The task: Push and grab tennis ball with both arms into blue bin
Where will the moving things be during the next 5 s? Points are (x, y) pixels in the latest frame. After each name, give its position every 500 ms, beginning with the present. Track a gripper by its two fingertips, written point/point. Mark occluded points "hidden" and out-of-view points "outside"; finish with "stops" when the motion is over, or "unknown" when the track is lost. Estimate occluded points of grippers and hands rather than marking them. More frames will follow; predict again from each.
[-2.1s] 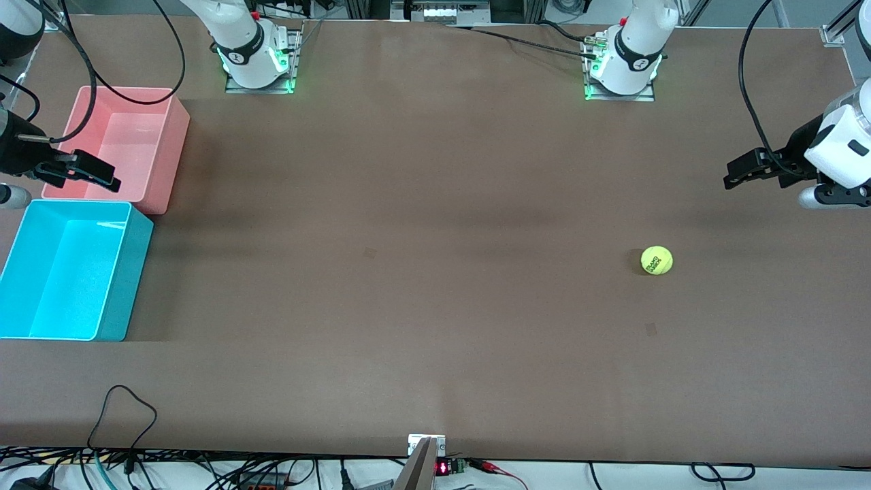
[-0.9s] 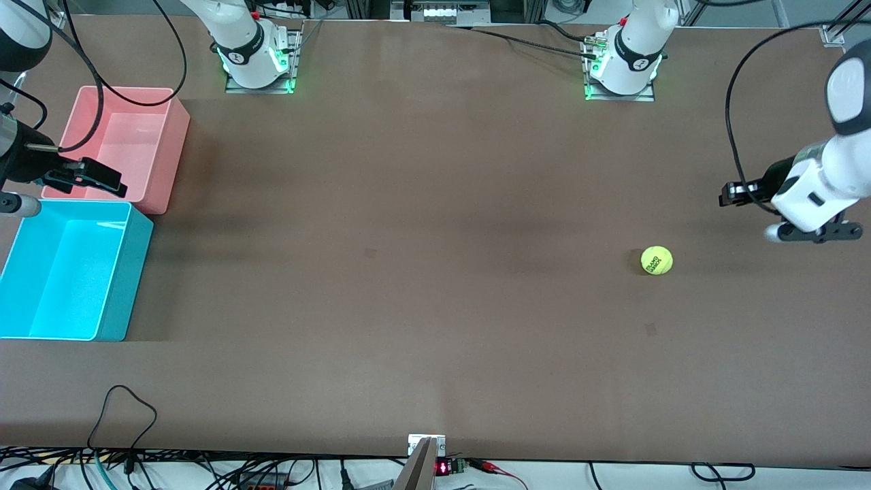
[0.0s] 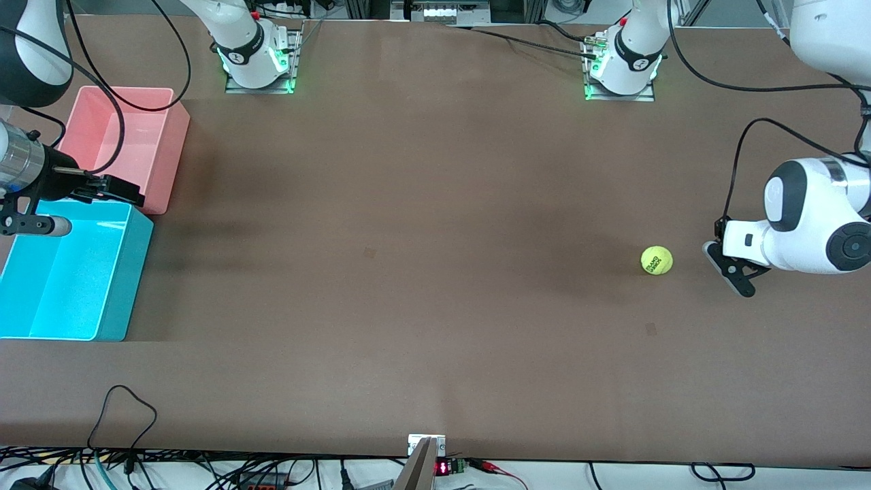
yellow tennis ball: (656, 260) (656, 260) (656, 260) (575, 258) (472, 260) (380, 266) (309, 274) (260, 284) (211, 294) (177, 301) (168, 300)
robot's left gripper: (717, 241)/(717, 241) (710, 260)/(710, 260) (697, 261)/(697, 262) (609, 261)/(609, 261) (642, 278)/(642, 278) (675, 298)/(675, 298) (679, 303)/(679, 303) (708, 277)/(712, 279) (725, 273)/(762, 287) (730, 273)/(780, 281) (754, 242)/(806, 240)
robot's right gripper: (93, 198)/(140, 201) (89, 198)/(137, 201) (90, 197)/(137, 200) (92, 197)/(139, 200) (97, 197)/(145, 199) (131, 201)/(177, 200) (187, 228)/(228, 225) (212, 241)/(249, 237) (204, 266)/(240, 258) (176, 286)/(214, 275) (152, 296)/(188, 275)

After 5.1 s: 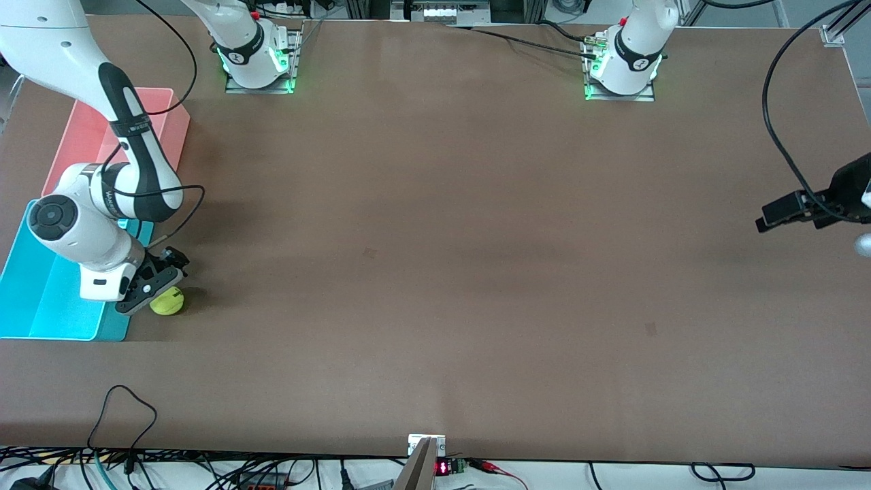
yellow tennis ball: (166, 299) (166, 299) (166, 299) (166, 299) (167, 299) (169, 298) (145, 283) (109, 259) (72, 235) (93, 240) (107, 241)
robot's left gripper: (760, 227)/(811, 224) (743, 198)/(795, 196) (738, 182)/(790, 181) (737, 186)/(789, 185) (740, 190)/(793, 189) (739, 185)/(792, 184) (733, 187)/(785, 187) stops
robot's right gripper: (147, 299)/(181, 274) (146, 297)/(179, 274) (146, 300)/(180, 279) (148, 304)/(182, 283) (149, 304)/(183, 284) (156, 303)/(179, 289) (153, 306)/(178, 293) (116, 269)/(143, 257) (60, 235)/(89, 228) (84, 239)/(110, 234) (101, 238)/(125, 234)

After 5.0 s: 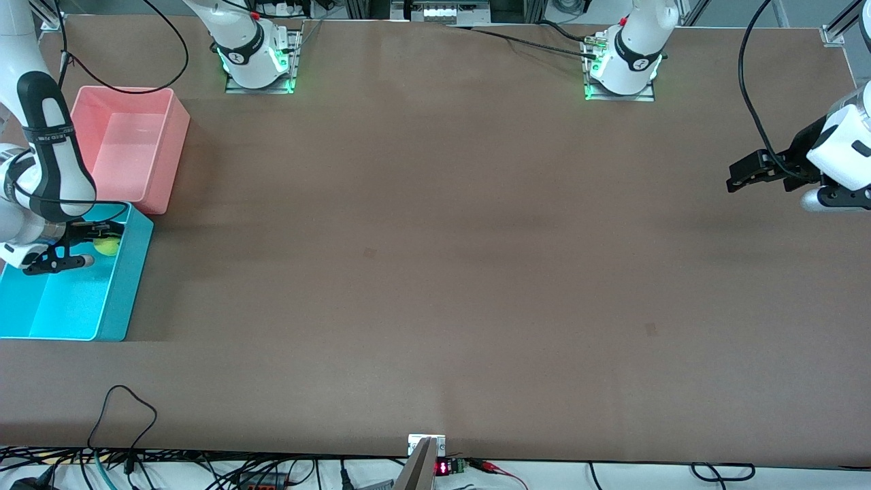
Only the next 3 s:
robot's right gripper: (101, 238)/(125, 234) (96, 237)/(125, 233) (56, 244)/(97, 238) (24, 231)/(75, 218) (53, 192)/(108, 185) (66, 184)/(122, 177) (65, 182)/(119, 177)

